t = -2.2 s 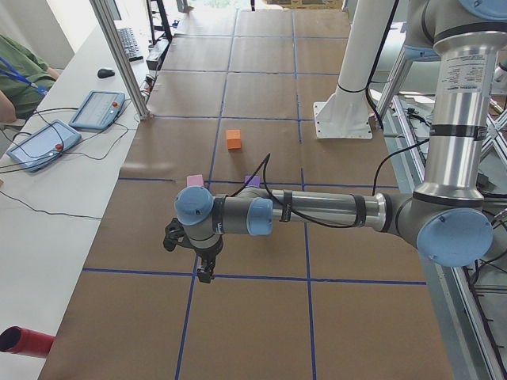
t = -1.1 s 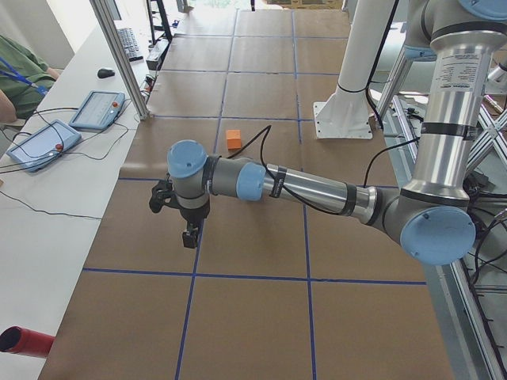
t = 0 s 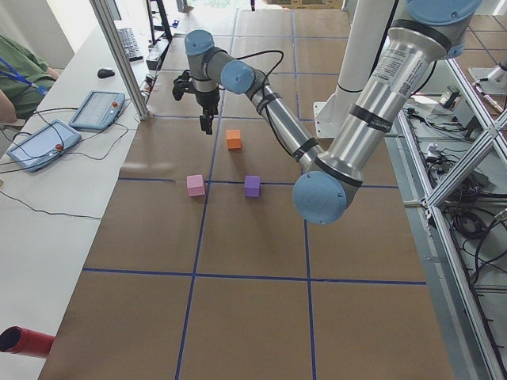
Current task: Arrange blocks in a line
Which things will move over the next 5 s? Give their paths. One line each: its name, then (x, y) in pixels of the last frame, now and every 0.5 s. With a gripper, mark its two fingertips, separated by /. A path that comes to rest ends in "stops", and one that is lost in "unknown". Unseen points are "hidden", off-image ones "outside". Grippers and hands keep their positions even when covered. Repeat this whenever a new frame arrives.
orange block: (234, 139) (234, 139) (234, 139) (234, 139) (234, 139) (234, 139) (234, 139) (232, 136) (230, 129) (226, 130) (220, 147)
black robot gripper: (208, 134)/(209, 128) (221, 130)/(222, 125) (226, 132)/(226, 127) (229, 135)/(230, 129) (231, 138)/(231, 132) (232, 140)/(232, 134) (232, 143)/(233, 137) (231, 140)/(232, 134) (228, 133)/(229, 127) (224, 134)/(225, 128) (217, 151)/(219, 144)

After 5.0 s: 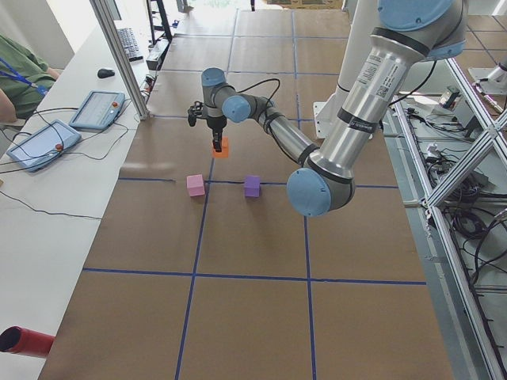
orange block: (220, 147) (222, 159) (223, 170) (224, 178) (224, 183) stops
black robot gripper: (217, 151)/(219, 144) (219, 163)/(220, 155) (220, 174)/(222, 166) (221, 182)/(223, 174) (221, 187)/(223, 180) (221, 190)/(223, 181) (215, 182)/(217, 173) (201, 176)/(204, 167) (179, 198)/(183, 188) (187, 258)/(191, 247) (192, 288)/(196, 277)

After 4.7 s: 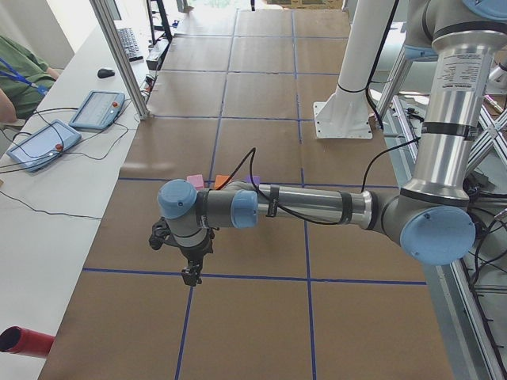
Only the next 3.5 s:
black robot gripper: (190, 285)/(194, 274) (194, 290)/(198, 279) (198, 295)/(201, 284) (199, 291)/(202, 280) (200, 292)/(204, 281) (203, 294)/(206, 283) (206, 295)/(210, 284) (211, 296)/(214, 285)

